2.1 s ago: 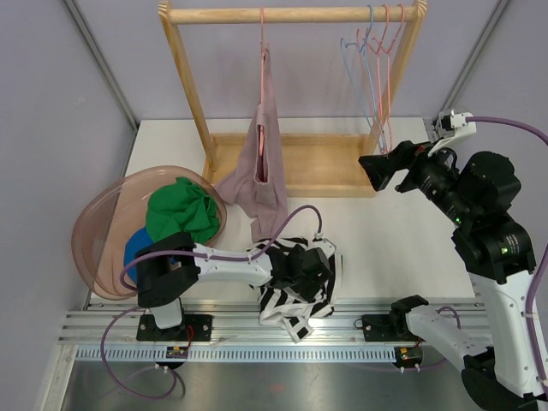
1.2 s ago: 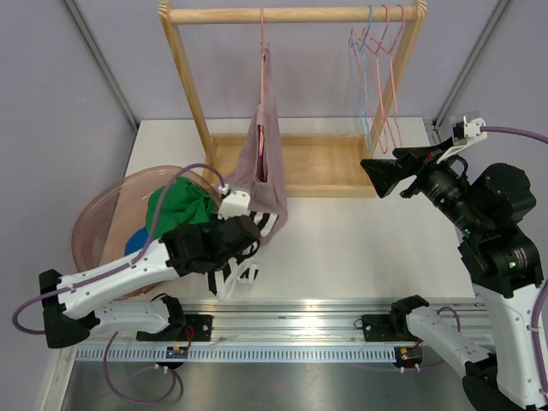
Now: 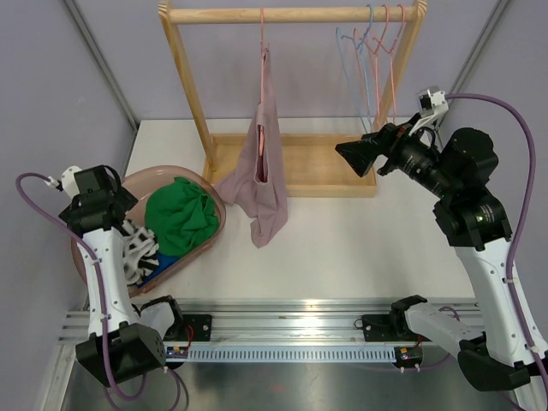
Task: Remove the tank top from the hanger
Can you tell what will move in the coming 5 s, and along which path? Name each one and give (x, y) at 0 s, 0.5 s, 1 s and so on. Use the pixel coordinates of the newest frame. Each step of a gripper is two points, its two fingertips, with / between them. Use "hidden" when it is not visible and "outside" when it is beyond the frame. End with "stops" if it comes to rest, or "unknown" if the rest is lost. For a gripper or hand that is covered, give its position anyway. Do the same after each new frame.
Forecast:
black and white striped top: (128, 253) (120, 248) stops
mauve tank top: (259, 170) (259, 170) (259, 170) (259, 170) (259, 166) (260, 155) (282, 172) (311, 210) (326, 239) stops
pink wire hanger: (262, 90) (262, 90) (262, 90) (263, 90) (266, 87) (275, 79) (299, 108) (328, 157) (343, 192) (344, 195) (347, 199)
robot's left gripper: (97, 230)/(122, 205) (144, 206)/(173, 192) (169, 208)/(199, 200) (170, 206)/(200, 200) (173, 206)/(202, 201) (175, 206)/(205, 202) (187, 203)/(215, 200) (236, 175)/(263, 184) (275, 161)/(297, 176) (274, 162)/(274, 162) (266, 164)/(269, 165)
robot's right gripper: (339, 146)/(363, 136) (303, 132)/(325, 126) (253, 102)/(284, 96) (253, 87)/(278, 82) (267, 80)/(268, 80) (274, 72)/(274, 72) (302, 89)/(302, 89) (337, 159)/(337, 159) (347, 196)/(347, 196) (350, 195)/(350, 195) (354, 200)/(354, 200)

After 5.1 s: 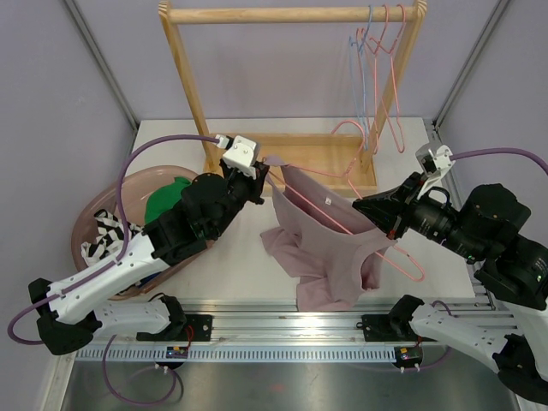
mauve tank top: (325, 240) (312, 235) (325, 257) (330, 274) (320, 282) (313, 278) (313, 278) (313, 278) (313, 278) (311, 278) (306, 279)
pink wire hanger: (348, 200) (344, 213) (340, 176) (342, 144) (353, 134) (351, 100) (346, 75) (346, 75) (344, 76) stops
robot's left gripper: (267, 164)/(267, 164) (233, 156)/(233, 156) (297, 211)/(297, 211) (300, 234)/(300, 235) (279, 231)/(296, 248) (248, 220)/(275, 236) (244, 224)/(272, 239) (252, 225)/(280, 240) (291, 242)/(316, 260) (308, 269)/(327, 289) (309, 269)/(310, 270)
robot's right gripper: (354, 200)/(354, 200) (358, 216)/(358, 216) (356, 201)/(356, 201) (357, 176)/(357, 176) (357, 141)/(357, 141) (348, 100)/(348, 100) (348, 66)/(348, 66) (333, 75)/(359, 75) (377, 129)/(415, 127) (366, 158)/(401, 154) (372, 166)/(405, 158)

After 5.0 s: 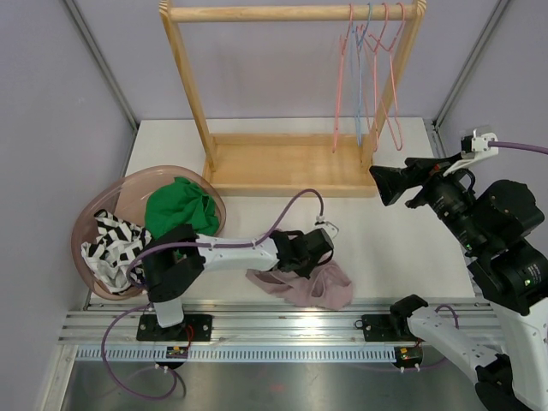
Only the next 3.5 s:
mauve tank top: (306, 279) (238, 225) (169, 202) (158, 226) stops
robot's left gripper: (305, 266)/(306, 266) (244, 194)/(245, 194) (162, 175)/(163, 175) (125, 209)/(157, 193) (135, 204)/(171, 195) (121, 226)/(159, 218) (122, 236)/(160, 228) (123, 236)/(160, 228)
robot's right gripper: (372, 166)/(405, 158) (367, 166)/(400, 159) (355, 160)/(387, 154) (347, 157)/(379, 152) (360, 172)/(395, 171) (389, 205)/(426, 205) (403, 219)/(441, 221) (402, 220)/(439, 221)

